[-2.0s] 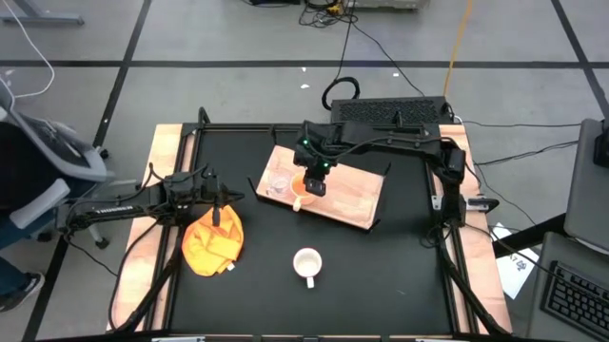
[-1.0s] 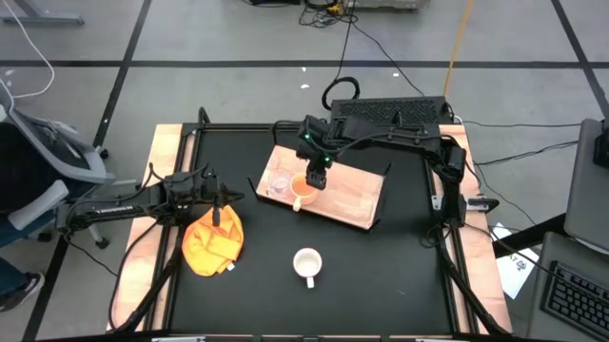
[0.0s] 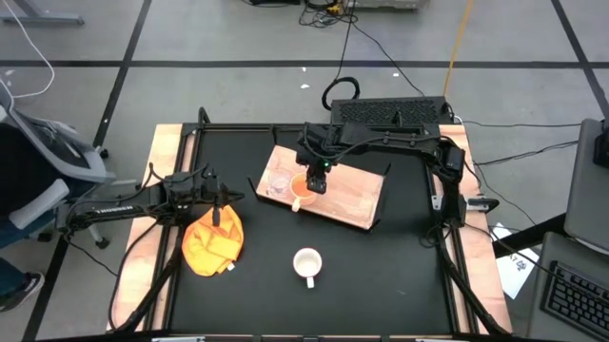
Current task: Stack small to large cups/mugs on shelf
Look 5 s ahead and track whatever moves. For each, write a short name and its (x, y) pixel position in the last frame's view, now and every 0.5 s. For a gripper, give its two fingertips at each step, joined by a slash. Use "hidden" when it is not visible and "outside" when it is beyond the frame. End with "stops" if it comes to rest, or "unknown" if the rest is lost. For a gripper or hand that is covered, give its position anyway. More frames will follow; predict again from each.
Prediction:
white mug with yellow interior: (303, 189) (304, 190) (308, 191) (311, 190) (313, 190) (313, 189) (320, 188) (324, 192) stops
right gripper: (309, 182)/(309, 185) (310, 181)/(309, 186) (311, 180)/(310, 188) (313, 180)/(311, 189) (315, 179)/(312, 190) (316, 178)/(312, 189) (326, 177)/(322, 188) (330, 181)/(326, 192) stops

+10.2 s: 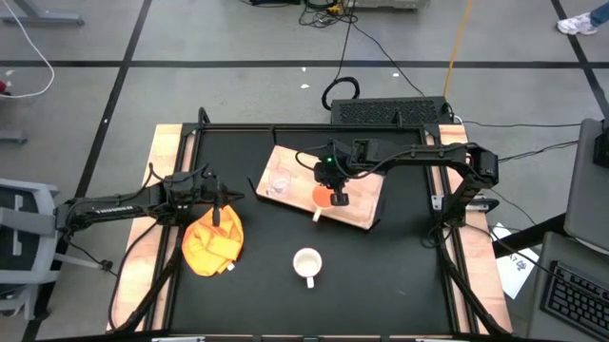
right gripper: (327, 187)/(330, 197) (327, 187)/(330, 196) (326, 187)/(329, 194) (325, 183)/(327, 187) (326, 180)/(327, 182) (334, 185)/(335, 188) (352, 192)/(353, 194) (374, 201)/(375, 203) (384, 216)/(385, 219) (386, 227)/(387, 230) (389, 233)/(390, 236)

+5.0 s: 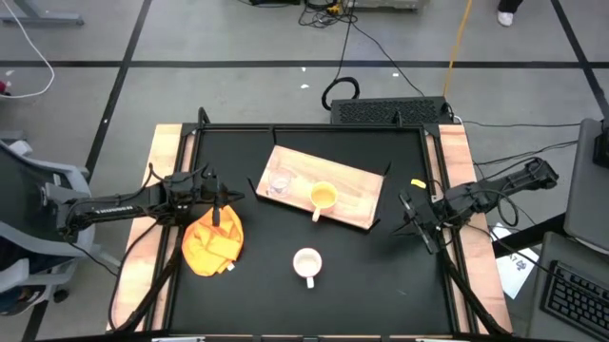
left gripper: (245, 195)/(245, 198) (245, 195)/(245, 198) (245, 195)/(245, 198) (245, 195)/(245, 198) (245, 196)/(245, 199) (244, 203)/(244, 206) (243, 214)/(242, 217) (242, 217)/(241, 220) (241, 214)/(240, 216) (246, 212)/(245, 215) (256, 213)/(255, 216)
right gripper: (389, 233)/(390, 236) (390, 236)/(391, 239) (389, 243)/(390, 245) stops

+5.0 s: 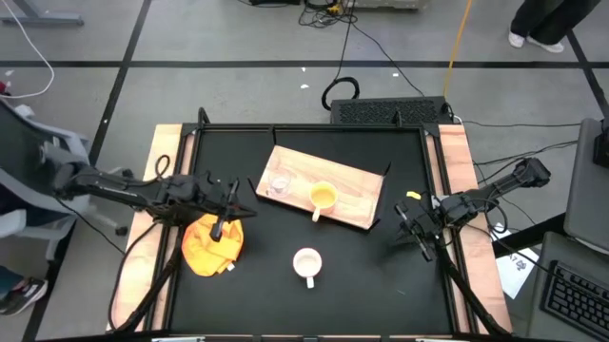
left gripper: (257, 213)/(256, 216) (266, 222)/(265, 225) (276, 231)/(275, 234) (292, 245)/(291, 248) (305, 257)/(304, 260) (311, 250)/(310, 253) (311, 247)/(310, 250) (304, 252)/(303, 255) (301, 254)/(300, 256) stops

